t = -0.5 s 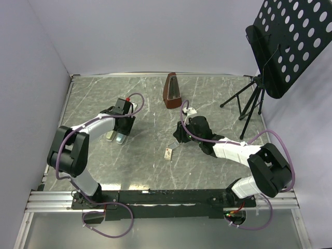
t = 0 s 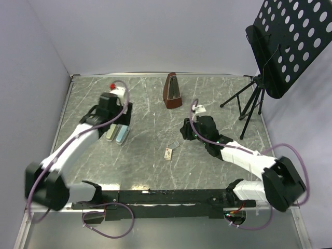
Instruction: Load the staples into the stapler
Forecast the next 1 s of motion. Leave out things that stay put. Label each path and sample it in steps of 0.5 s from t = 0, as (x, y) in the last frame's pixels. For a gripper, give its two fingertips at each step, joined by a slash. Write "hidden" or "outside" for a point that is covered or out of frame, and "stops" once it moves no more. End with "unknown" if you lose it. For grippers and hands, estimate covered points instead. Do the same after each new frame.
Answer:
robot's left gripper: (110, 114)/(128, 118) (65, 120)/(85, 111) (45, 134)/(62, 121)
robot's right gripper: (181, 129)/(186, 128) (206, 119)/(224, 121) (228, 120)/(247, 124)

